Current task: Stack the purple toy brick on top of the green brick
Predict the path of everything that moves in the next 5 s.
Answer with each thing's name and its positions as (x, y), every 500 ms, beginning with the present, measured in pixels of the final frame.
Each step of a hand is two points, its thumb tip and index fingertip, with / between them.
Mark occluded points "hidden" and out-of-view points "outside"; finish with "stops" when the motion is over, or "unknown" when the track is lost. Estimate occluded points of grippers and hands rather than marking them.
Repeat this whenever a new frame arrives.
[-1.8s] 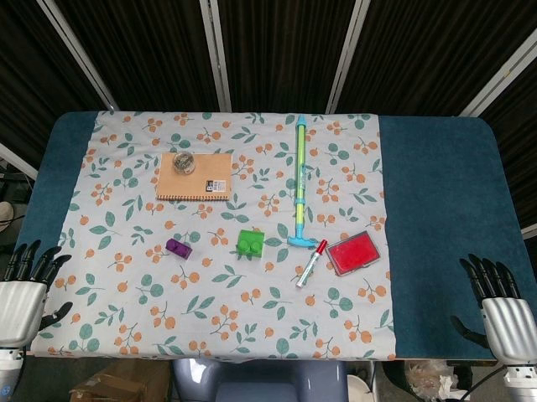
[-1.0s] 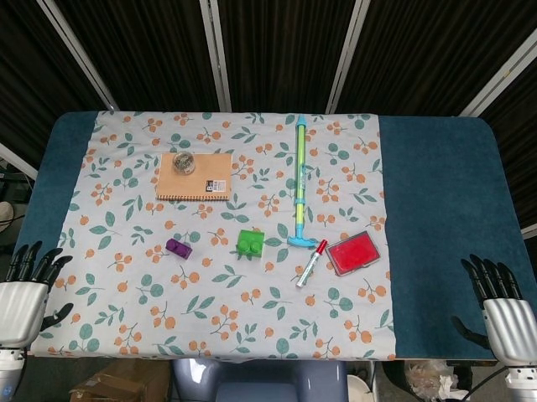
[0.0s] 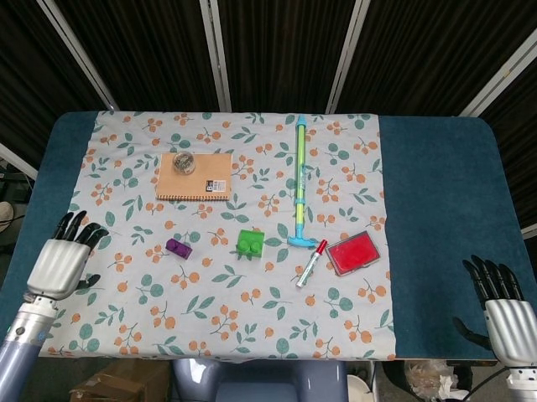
purple toy brick: (179, 249) (179, 249) (179, 249) (179, 249) (179, 249) (179, 249) (178, 250) (175, 253) (172, 256) (169, 254) (164, 241)
left hand: (99, 276)/(107, 232) (133, 256)/(149, 215) (154, 261)/(168, 224) (168, 264)/(181, 230) (172, 265)/(183, 233) (174, 267)/(186, 236) (174, 266)/(187, 239) (171, 264)/(183, 241) (170, 264)/(182, 243) (166, 263)/(179, 240) (163, 251)/(172, 224)

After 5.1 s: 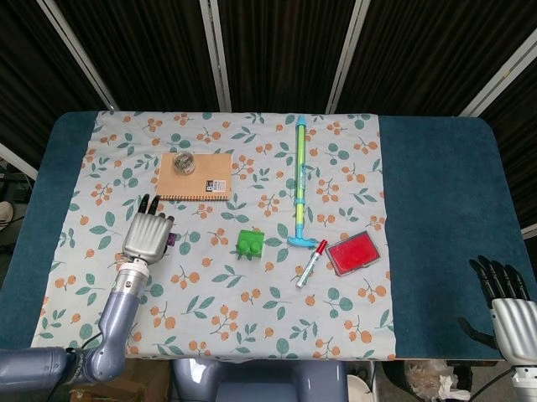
purple toy brick: (164, 238) (185, 226) (204, 232) (221, 237) hidden hidden (250, 245) (251, 245) (249, 245) (248, 244) hidden
left hand: (163, 248)/(171, 220) (188, 239)/(190, 208) (207, 243)/(210, 213) (223, 247)/(228, 218) (238, 250)/(244, 223) (244, 253)/(251, 226) (250, 254)/(257, 228) (252, 255)/(260, 229) (250, 255)/(257, 229) (248, 254)/(256, 227) (247, 253)/(258, 216)

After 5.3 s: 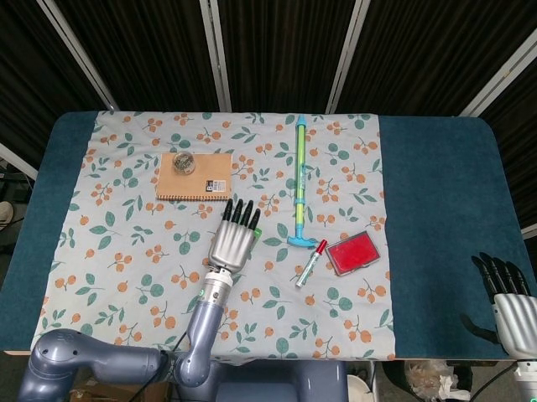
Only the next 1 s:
left hand: (246, 253)/(258, 209) (164, 239)/(177, 189) (115, 261)/(121, 213)
right hand: (461, 315)/(472, 257) (456, 315)/(465, 258) (451, 316)/(460, 257)

